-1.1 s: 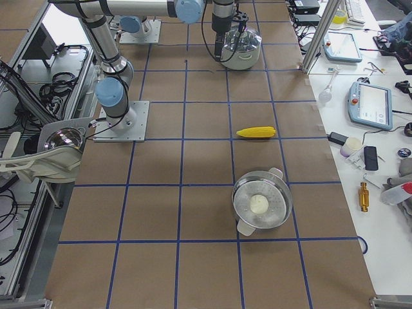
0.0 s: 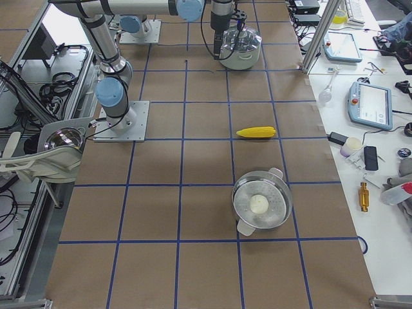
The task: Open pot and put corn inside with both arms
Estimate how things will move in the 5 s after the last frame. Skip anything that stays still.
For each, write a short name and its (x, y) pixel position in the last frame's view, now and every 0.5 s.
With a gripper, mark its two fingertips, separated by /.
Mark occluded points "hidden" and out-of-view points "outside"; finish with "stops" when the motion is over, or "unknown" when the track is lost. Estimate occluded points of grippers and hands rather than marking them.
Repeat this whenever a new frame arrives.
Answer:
glass pot lid: (240, 38) (240, 38) (240, 38) (240, 38) (240, 38) (240, 38) (240, 38) (240, 38) (240, 38) (241, 28) (241, 17)
left gripper: outside outside outside outside outside outside (242, 21)/(242, 16) (242, 28)/(242, 23) (241, 34)/(241, 29) (242, 23)/(242, 20) (242, 13)/(242, 10)
right gripper: (216, 59)/(216, 53) (216, 59)/(216, 53) (216, 60)/(216, 54) (216, 61)/(216, 55) (218, 64)/(218, 58) (226, 74)/(226, 68) (235, 87)/(235, 80) (248, 109)/(247, 102) (260, 130)/(259, 123) stops

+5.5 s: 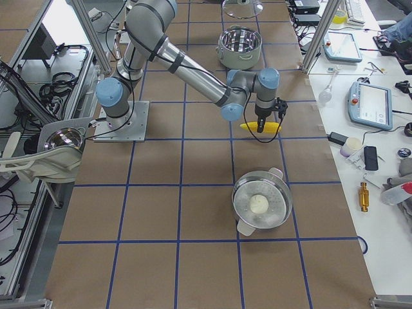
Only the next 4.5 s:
yellow corn cob: (261, 127) (259, 89) (250, 62) (239, 37) (237, 33) (238, 38) (239, 42) (239, 46) stops
glass pot lid: (242, 7) (235, 12) (232, 17) (230, 21) stops
left gripper: (243, 2)/(243, 0) (236, 9)/(236, 6) (234, 13)/(234, 11) (231, 17)/(231, 15) stops
right gripper: (260, 131)/(259, 126) (257, 92)/(257, 87) (248, 65)/(247, 60) (237, 40)/(237, 35) (235, 36)/(235, 31) (236, 41)/(236, 36) (241, 42)/(241, 38) (246, 44)/(246, 39) (242, 48)/(242, 42) (233, 52)/(233, 47)

